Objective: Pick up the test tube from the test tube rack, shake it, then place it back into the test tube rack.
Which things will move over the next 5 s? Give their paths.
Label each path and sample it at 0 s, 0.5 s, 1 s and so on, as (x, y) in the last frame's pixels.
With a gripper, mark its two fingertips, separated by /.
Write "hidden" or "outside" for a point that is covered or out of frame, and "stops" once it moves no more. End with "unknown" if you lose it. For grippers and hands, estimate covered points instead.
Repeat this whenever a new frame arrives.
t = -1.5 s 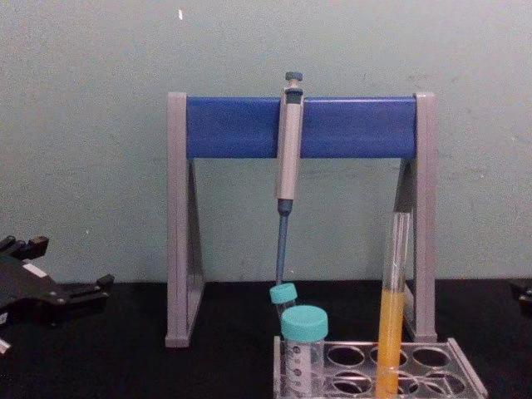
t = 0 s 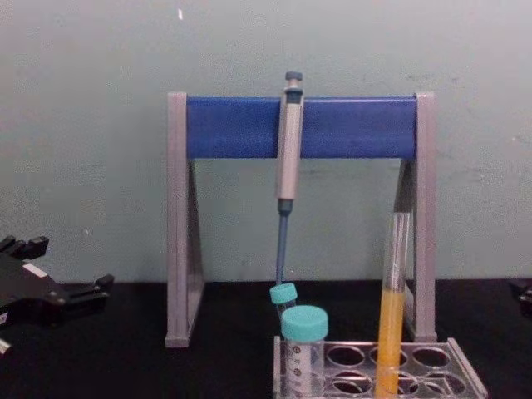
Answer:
robot's right gripper: (519, 286)/outside (519, 286)/outside (519, 286)/outside (519, 287)/outside (503, 289)/outside (468, 307)/(528, 283) (415, 310)/(471, 293) (370, 292)/(423, 285) (350, 290)/(403, 287) (350, 289)/(403, 286) (358, 288)/(395, 286)

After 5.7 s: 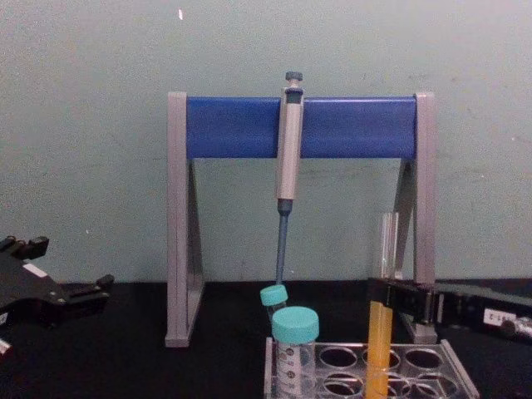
glass test tube with orange liquid: (382, 313) (383, 306) (386, 298) (386, 251) (386, 203) (411, 209) (445, 220) (379, 236) (373, 210) (399, 199) (438, 213)
robot's right gripper: (373, 288)/(386, 287) (374, 288)/(386, 287) (379, 271)/(391, 268) (376, 232)/(390, 227) (379, 179)/(392, 174) (387, 176)/(400, 172) (439, 194)/(453, 189) (371, 208)/(384, 203) (363, 181)/(376, 178) (391, 173)/(405, 170) (438, 184)/(453, 180)

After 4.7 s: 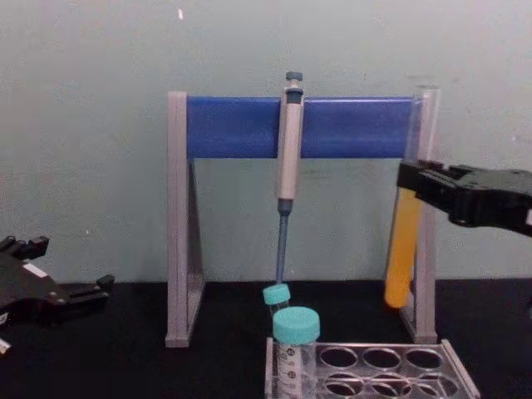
glass test tube with orange liquid: (410, 199) (434, 220) (379, 225) (367, 204) (400, 198) (412, 201) (395, 220) (390, 210) (387, 194) (396, 190) (396, 190)
robot's right gripper: (407, 173)/(421, 170) (441, 197)/(455, 193) (364, 194)/(378, 190) (364, 177)/(378, 174) (394, 172)/(408, 169) (430, 172)/(444, 169) (409, 195)/(423, 191) (348, 180)/(362, 177) (383, 167)/(396, 165) (392, 165)/(406, 163) (392, 166)/(406, 163)

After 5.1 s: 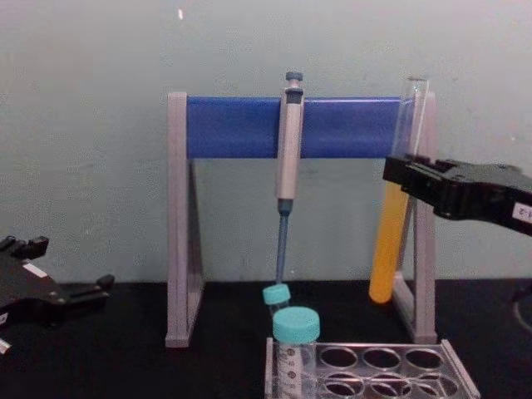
glass test tube with orange liquid: (396, 190) (397, 189) (399, 182) (401, 218) (402, 247) (398, 251) (393, 267) (393, 287) (392, 299) (390, 309) (387, 314)
robot's right gripper: (392, 166)/(406, 164) (392, 165)/(406, 162) (395, 154)/(409, 152) (398, 192)/(412, 188) (396, 222)/(410, 217) (393, 226)/(407, 221) (386, 241)/(400, 236) (386, 264)/(399, 258) (384, 278)/(397, 272) (382, 290)/(395, 284) (381, 297)/(394, 291)

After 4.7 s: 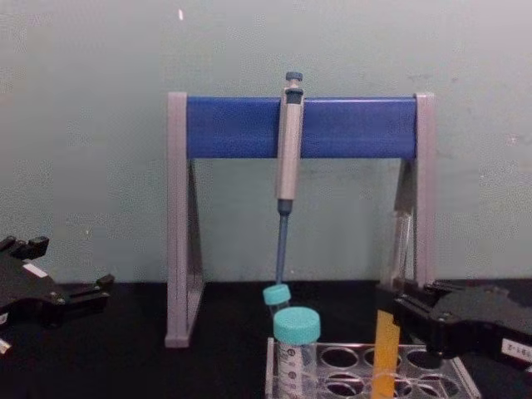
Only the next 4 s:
robot's right gripper: (382, 294)/(395, 288) (381, 298)/(394, 292) (375, 300)/(397, 290) (361, 305)/(408, 284) (366, 305)/(422, 280) (484, 283)/outside (503, 353)/outside (483, 384)/outside (484, 382)/outside

